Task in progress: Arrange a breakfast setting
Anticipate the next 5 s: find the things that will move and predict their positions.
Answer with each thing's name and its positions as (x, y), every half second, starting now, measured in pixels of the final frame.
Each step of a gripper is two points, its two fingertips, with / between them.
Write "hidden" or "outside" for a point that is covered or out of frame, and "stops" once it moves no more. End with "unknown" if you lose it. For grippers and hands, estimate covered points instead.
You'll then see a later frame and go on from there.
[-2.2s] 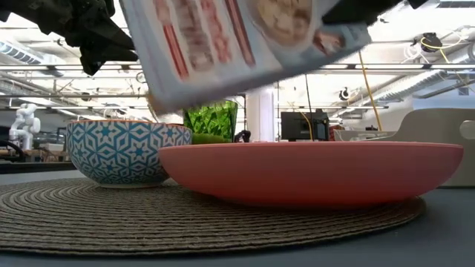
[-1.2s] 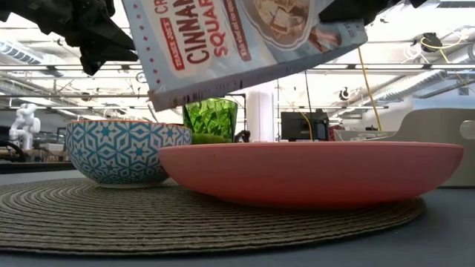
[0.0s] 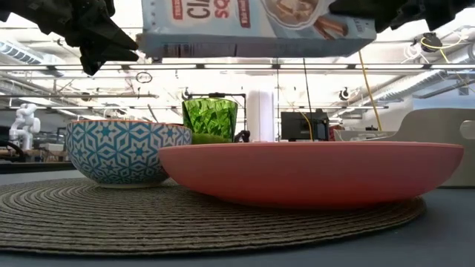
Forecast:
light blue Cinnamon Squares cereal box: (254, 10) (286, 9) hidden hidden hidden hidden hidden hidden hidden hidden hidden
robot's left gripper: (139, 59)/(138, 49) (139, 59)/(138, 49) (145, 47)/(144, 36) (161, 14)/(159, 0) outside outside outside outside outside outside outside
robot's right gripper: (330, 12)/(318, 25) (342, 4)/(329, 18) outside outside outside outside outside outside outside stops

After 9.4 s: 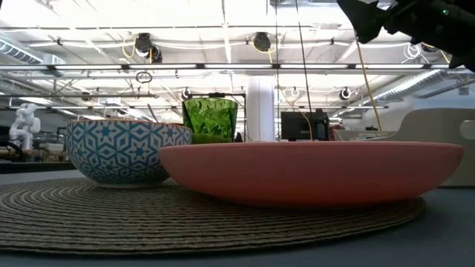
light blue Cinnamon Squares cereal box: hidden (239, 1) (192, 10) (147, 40) (131, 80) (126, 96) (128, 104) stops
robot's left gripper: outside outside outside (134, 45)/(141, 45) (116, 94)/(123, 93) (114, 114)/(121, 113) (116, 124)/(123, 124) (117, 125)/(123, 124) (115, 126)/(126, 125) (110, 126)/(130, 124) (110, 125)/(131, 124)

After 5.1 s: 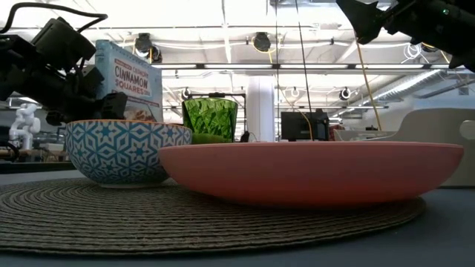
robot's left gripper: (110, 125)/(131, 124) (109, 125)/(132, 123) (110, 120)/(136, 118) (112, 97)/(139, 96) (111, 78)/(139, 75) (108, 68)/(136, 63) (103, 59)/(130, 51) (104, 46)/(128, 33) (114, 10)/outside outside outside

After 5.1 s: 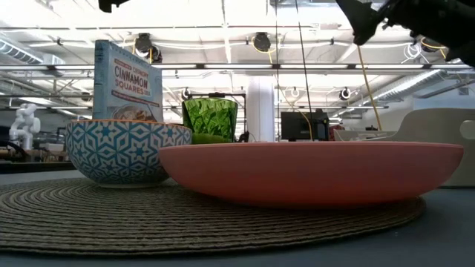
robot's left gripper: outside (176, 9)/outside (180, 16)/outside stops
robot's right gripper: outside outside/(311, 3) outside/(338, 12) outside outside outside outside outside outside outside outside

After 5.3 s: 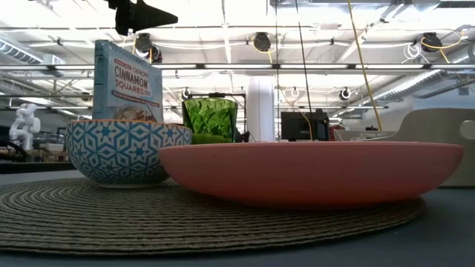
robot's left gripper: (180, 18)/outside (180, 18)/outside (180, 19)/outside (180, 19)/outside (180, 18)/outside (180, 18)/outside (180, 18)/outside (180, 18)/outside (179, 18)/outside (180, 19)/outside (221, 4)/outside

